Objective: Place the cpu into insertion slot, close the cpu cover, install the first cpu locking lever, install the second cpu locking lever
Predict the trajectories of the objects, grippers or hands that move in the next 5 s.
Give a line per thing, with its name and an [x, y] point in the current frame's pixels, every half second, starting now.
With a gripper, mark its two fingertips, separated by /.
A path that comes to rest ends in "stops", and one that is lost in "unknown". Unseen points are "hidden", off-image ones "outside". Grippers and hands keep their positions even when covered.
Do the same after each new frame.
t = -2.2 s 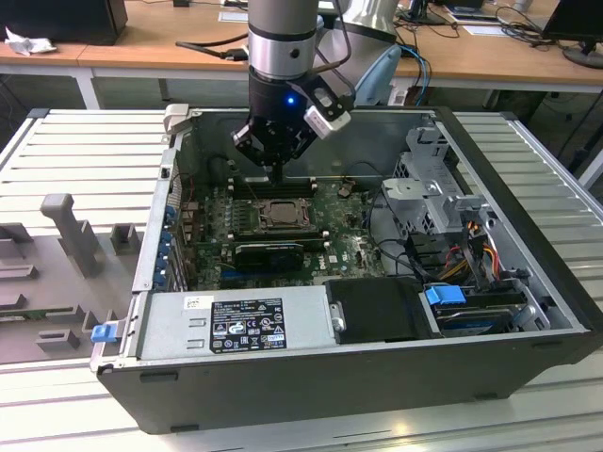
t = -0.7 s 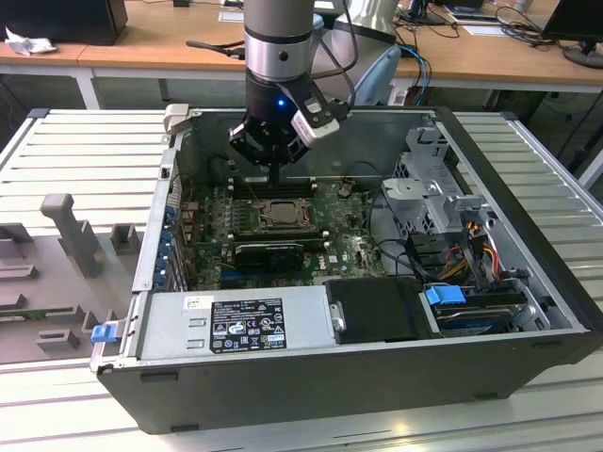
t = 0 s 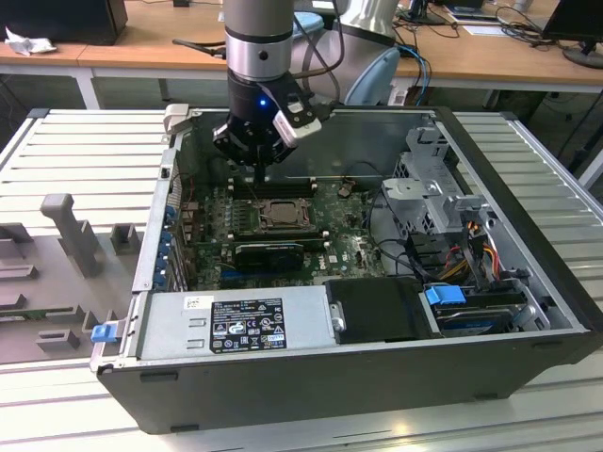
gripper: [261, 184]/[260, 184] [252, 184]/[252, 184] [251, 184]/[250, 184] [249, 184]/[249, 184] [248, 184]/[248, 184] [236, 185]/[236, 185] [233, 186]/[233, 186] [233, 181]/[233, 181] [242, 180]/[242, 180] [247, 180]/[247, 180] [251, 180]/[251, 180]

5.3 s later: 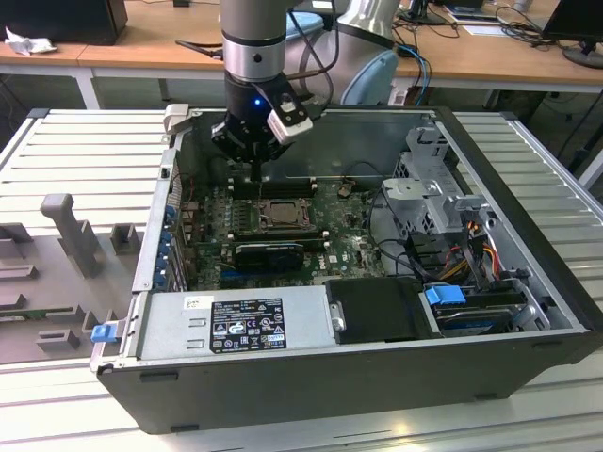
thin metal cpu locking lever: [260, 187] [271, 190] [278, 191] [278, 191] [278, 191] [278, 191] [278, 192] [279, 193] stops
gripper: [254, 180]/[254, 180] [262, 180]/[261, 180] [268, 180]/[268, 180] [270, 180]/[270, 180] [273, 179]/[273, 179] [279, 185]/[279, 185] [281, 186]/[280, 186] [283, 187]/[282, 187] [286, 188]/[286, 188] [289, 191]/[289, 191] [291, 193]/[290, 193]

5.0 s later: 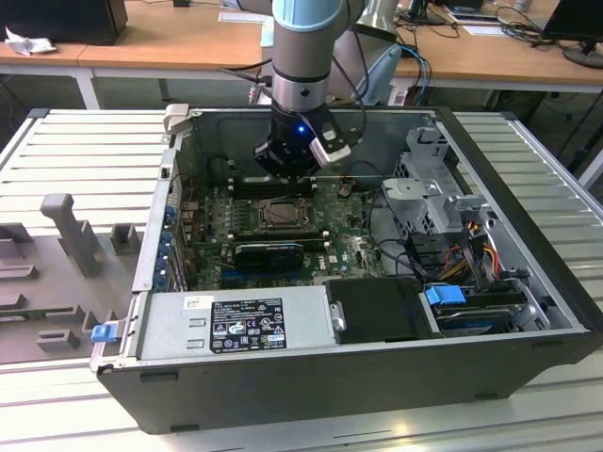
gripper: [291, 193]/[290, 193] [291, 194]/[291, 194] [291, 196]/[290, 196] [291, 198]/[291, 198] [291, 198]/[291, 199] [292, 190]/[292, 190] [292, 191]/[292, 191] [292, 192]/[292, 193] [293, 194]/[292, 194] [294, 187]/[293, 187] [294, 179]/[294, 179]

